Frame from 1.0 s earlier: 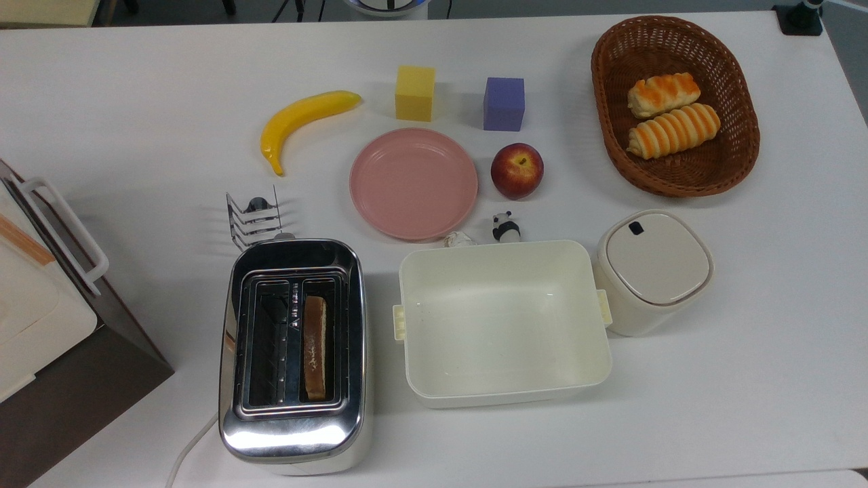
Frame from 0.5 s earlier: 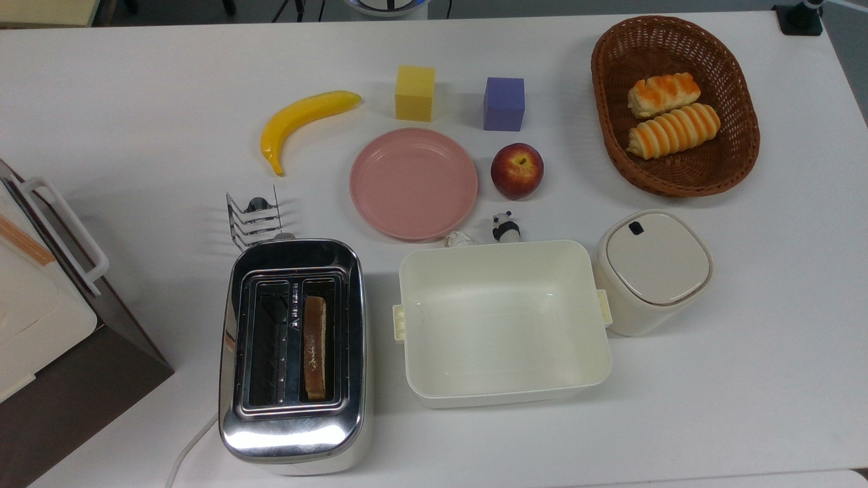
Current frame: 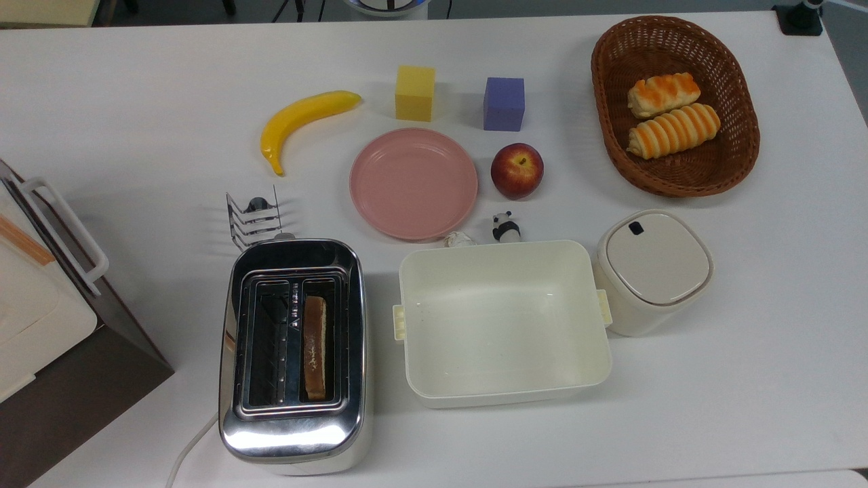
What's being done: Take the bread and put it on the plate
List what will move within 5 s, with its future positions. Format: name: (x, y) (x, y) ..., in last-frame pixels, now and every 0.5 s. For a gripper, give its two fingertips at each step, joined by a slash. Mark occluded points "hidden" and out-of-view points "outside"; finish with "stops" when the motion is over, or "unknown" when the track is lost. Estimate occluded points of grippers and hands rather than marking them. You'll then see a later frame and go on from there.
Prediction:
gripper: (303, 7)/(385, 4) (302, 14)/(385, 11) (302, 83)/(386, 79) (302, 162)/(385, 160) (292, 233)/(374, 234) (256, 283)/(335, 287) (271, 302)/(342, 305) (302, 311)/(311, 311) (303, 311)/(310, 311) (301, 311)/(308, 311) (294, 309)/(301, 310)

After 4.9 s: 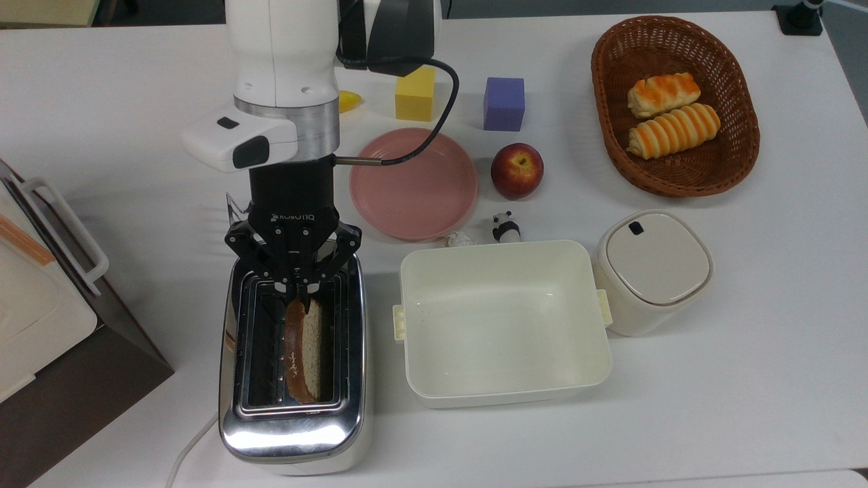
slice of bread: (308, 348) (299, 343) (288, 332) (289, 295) (304, 249) (318, 201) (355, 150) (367, 145) (380, 147) (398, 164) (422, 182)
gripper: (297, 311)/(304, 311) (288, 303)/(295, 303) (277, 275)/(285, 275) (277, 240)/(285, 240) (290, 196)/(298, 196) (303, 154)/(310, 153) (330, 109)/(336, 107) (360, 106)/(366, 104) (381, 121)/(386, 119) (380, 128)/(399, 121) (365, 130)/(414, 112)

